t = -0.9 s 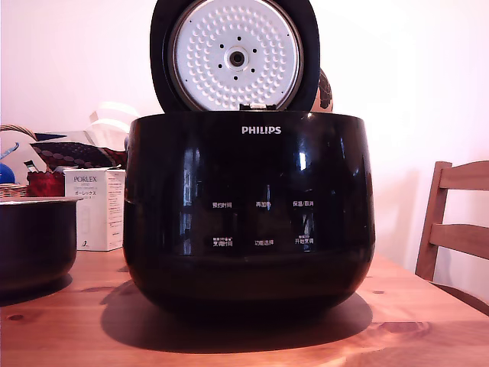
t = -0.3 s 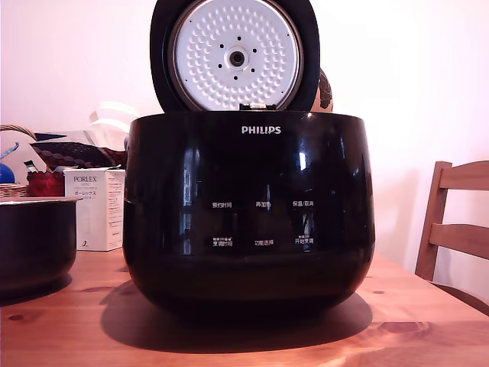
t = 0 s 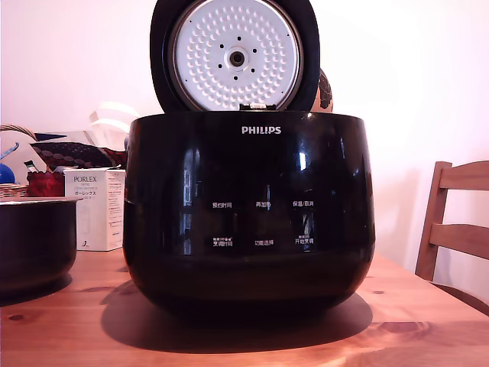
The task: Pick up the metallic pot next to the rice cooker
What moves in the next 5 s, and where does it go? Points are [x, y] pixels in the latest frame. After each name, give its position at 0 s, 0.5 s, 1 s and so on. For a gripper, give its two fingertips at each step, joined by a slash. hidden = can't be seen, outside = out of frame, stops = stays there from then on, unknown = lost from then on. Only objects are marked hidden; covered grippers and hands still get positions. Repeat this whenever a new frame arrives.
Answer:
dark metal pot: [32, 245] [32, 245] [32, 245] [32, 245] [32, 245] [32, 245] [32, 245] [32, 239] [26, 233] [20, 190] [21, 146]
black robot gripper: outside outside outside outside outside [0, 203]/[4, 205] [0, 216]/[3, 215] [0, 217]/[3, 214] outside outside outside

